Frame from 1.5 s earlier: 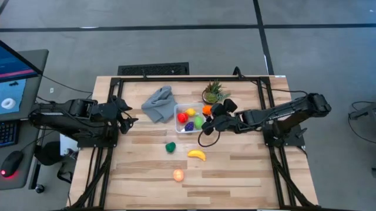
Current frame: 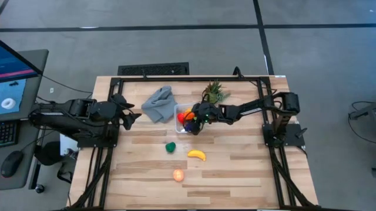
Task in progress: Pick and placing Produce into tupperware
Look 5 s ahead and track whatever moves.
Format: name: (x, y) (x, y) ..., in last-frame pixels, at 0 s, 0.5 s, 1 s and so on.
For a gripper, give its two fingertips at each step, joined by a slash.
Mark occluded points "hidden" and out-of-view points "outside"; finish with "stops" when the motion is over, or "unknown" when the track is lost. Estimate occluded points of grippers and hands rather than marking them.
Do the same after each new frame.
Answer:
robot's right gripper: (186, 120)/(189, 115) (187, 118)/(189, 112) (187, 121)/(190, 114) (188, 122)/(191, 115) (193, 117)/(196, 110) (203, 123)/(205, 115) (210, 136)/(212, 127) (208, 144)/(210, 135) (201, 155)/(204, 146) (198, 155)/(201, 146) (199, 155)/(200, 146)

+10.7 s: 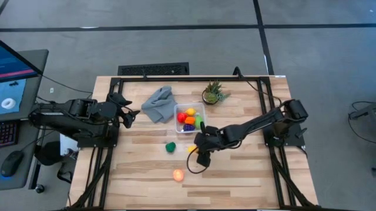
yellow toy banana: (196, 149) (195, 147) (193, 144) (192, 141) (192, 137) (195, 127) (198, 137) (200, 146) stops
robot's right gripper: (197, 153)/(199, 146) (195, 148)/(197, 142) (194, 147)/(196, 140) (193, 145)/(196, 138) (193, 141)/(196, 134) (196, 131)/(199, 124) (200, 122)/(203, 116) (203, 126)/(206, 119) (205, 140)/(207, 131) (207, 143)/(208, 134) (211, 147)/(208, 139)

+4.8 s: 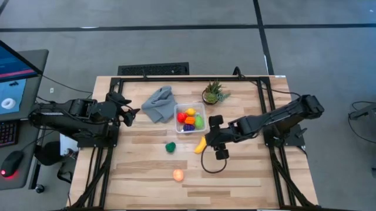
robot's right gripper: (209, 144)/(208, 136) (209, 149)/(206, 141) (206, 149)/(202, 142) (205, 147)/(200, 139) (204, 149)/(198, 143) (204, 149)/(198, 142) (200, 143)/(196, 136) (199, 147)/(196, 139) (194, 144)/(192, 135) stops

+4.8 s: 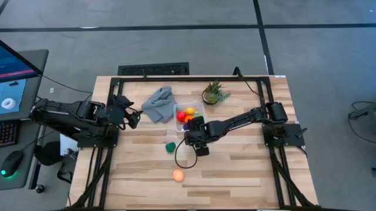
robot's right gripper: (196, 140)/(195, 133) (196, 142)/(195, 135) (197, 145)/(196, 136) (201, 151)/(200, 142) (200, 154)/(199, 145) (199, 155)/(198, 147) (201, 157)/(200, 149) (201, 155)/(200, 149) stops

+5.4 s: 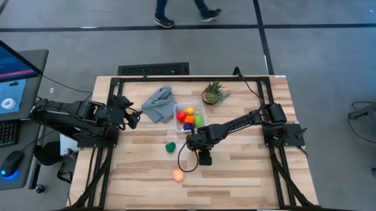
yellow toy banana: (195, 147) (195, 147) (195, 146) (195, 145) (195, 141) (193, 132) (187, 125) (185, 124) (184, 121) (183, 119) (184, 118)
robot's right gripper: (202, 155)/(201, 148) (202, 156)/(201, 149) (202, 155)/(201, 149) (202, 155)/(202, 149) (202, 150)/(202, 143) (195, 138)/(196, 132) (188, 132)/(189, 126) (185, 131)/(186, 125) (184, 129)/(185, 122) (182, 127)/(183, 120) (180, 125)/(182, 119)

